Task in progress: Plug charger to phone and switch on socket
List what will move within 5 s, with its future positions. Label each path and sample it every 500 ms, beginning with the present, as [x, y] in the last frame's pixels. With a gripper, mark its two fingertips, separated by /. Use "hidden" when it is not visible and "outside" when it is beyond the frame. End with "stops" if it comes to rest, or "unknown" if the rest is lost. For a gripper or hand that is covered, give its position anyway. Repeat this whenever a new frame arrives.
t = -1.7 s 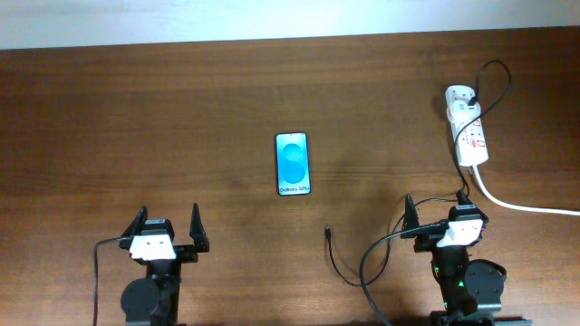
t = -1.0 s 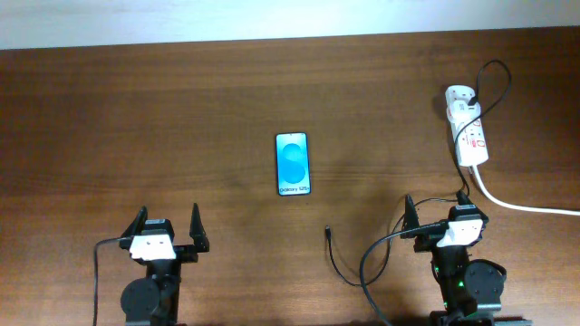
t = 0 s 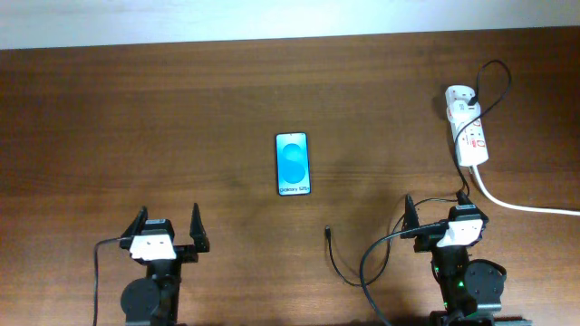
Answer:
robot's left gripper: [147, 210]/[195, 206] [116, 199]/[184, 208] [178, 91]/[225, 100] [241, 119]/[286, 117] [263, 142]/[304, 137] [274, 158]/[312, 154] [275, 163]/[313, 159] [272, 164]/[310, 162] [274, 165]/[308, 163] [275, 165]/[307, 163] [267, 163]/[300, 161]

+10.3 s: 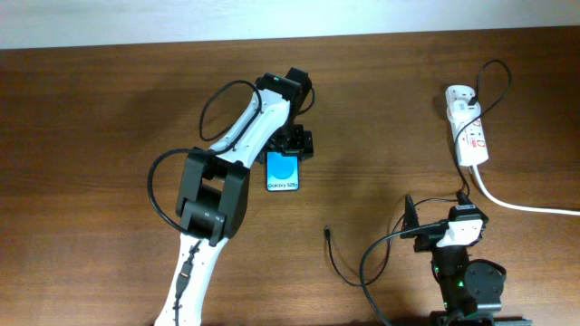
blue-screen Galaxy smartphone: [282, 159] [282, 159] [281, 156] [281, 149] [280, 151] [280, 149] [280, 145] [282, 134] [286, 118] [273, 100] [268, 97]
robot's left gripper: [264, 162]/[302, 160] [268, 162]/[300, 160] [267, 161]/[297, 159] [267, 152]/[298, 150] [266, 153]/[298, 150] [269, 152]/[299, 146] [271, 149]/[299, 138] [273, 140]/[294, 119] [281, 128]/[292, 99] [273, 110]/[273, 76] [267, 107]/[265, 73]

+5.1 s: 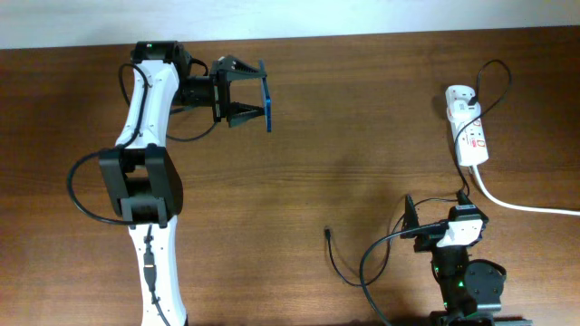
robot's right gripper: [409, 196]/[457, 192] [409, 196]/[457, 192] [409, 196]/[457, 192] [409, 196]/[457, 192] [409, 196]/[457, 192] [402, 198]/[448, 191] [384, 209]/[412, 197] [403, 197]/[444, 197] [417, 193]/[462, 204] [264, 126]/[308, 110] [247, 109]/[279, 100]

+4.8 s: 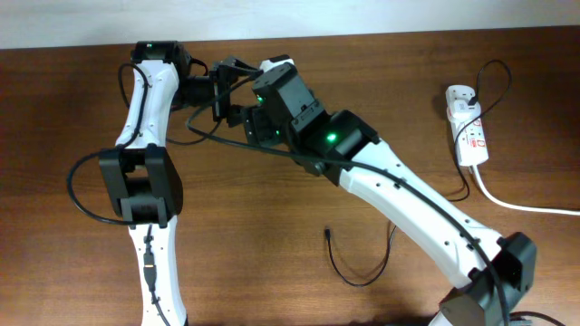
blue-screen Galaxy smartphone: hidden hidden hidden hidden hidden hidden [282, 96] [282, 94] [282, 93] [281, 92] [267, 90]
robot's left gripper: [267, 108]/[265, 71] [267, 108]/[265, 71] [267, 108]/[265, 71] [267, 108]/[265, 71] [267, 110]/[264, 64] [266, 102]/[264, 72] [267, 101]/[265, 72] [278, 101]/[278, 78] [278, 94]/[278, 84] [278, 89]/[278, 89] [273, 91]/[273, 91]
robot's right gripper: [249, 114]/[287, 103] [255, 103]/[279, 97] [259, 103]/[274, 99] [263, 102]/[270, 100] [281, 90]/[282, 90] [271, 95]/[271, 96] [276, 96]/[276, 97] [279, 95]/[279, 95] [274, 97]/[274, 98] [262, 75]/[277, 119] [358, 115]/[409, 124]

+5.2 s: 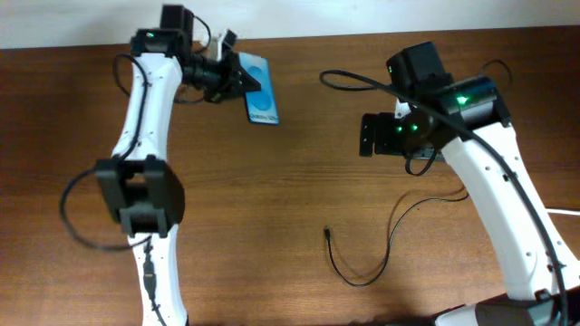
blue-screen Galaxy smartphone: [258, 89] [227, 75] [228, 76] [229, 76] [231, 76] [232, 74] [244, 61] [274, 38] [281, 41] [293, 43] [294, 43]
black charger cable: [412, 206] [412, 206] [412, 206] [412, 206] [412, 206] [412, 206] [410, 196] [399, 149] [390, 136] [389, 131] [390, 129]
robot's left gripper: [260, 88]/[260, 88] [228, 76]/[228, 76] [229, 77]/[229, 77] [229, 77]/[229, 77] [232, 77]/[232, 77] [232, 77]/[232, 77] [247, 55]/[247, 55] [274, 29]/[274, 29] [285, 33]/[285, 33] [293, 36]/[293, 36] [293, 35]/[293, 35]
robot's right gripper: [366, 145]/[416, 148] [330, 232]/[359, 230] [324, 246]/[336, 245] [326, 244]/[333, 244] [327, 244]/[332, 243] [328, 244]/[331, 243] [325, 232]/[325, 232] [302, 151]/[302, 151] [293, 128]/[293, 127] [295, 118]/[296, 118] [298, 115]/[298, 115]

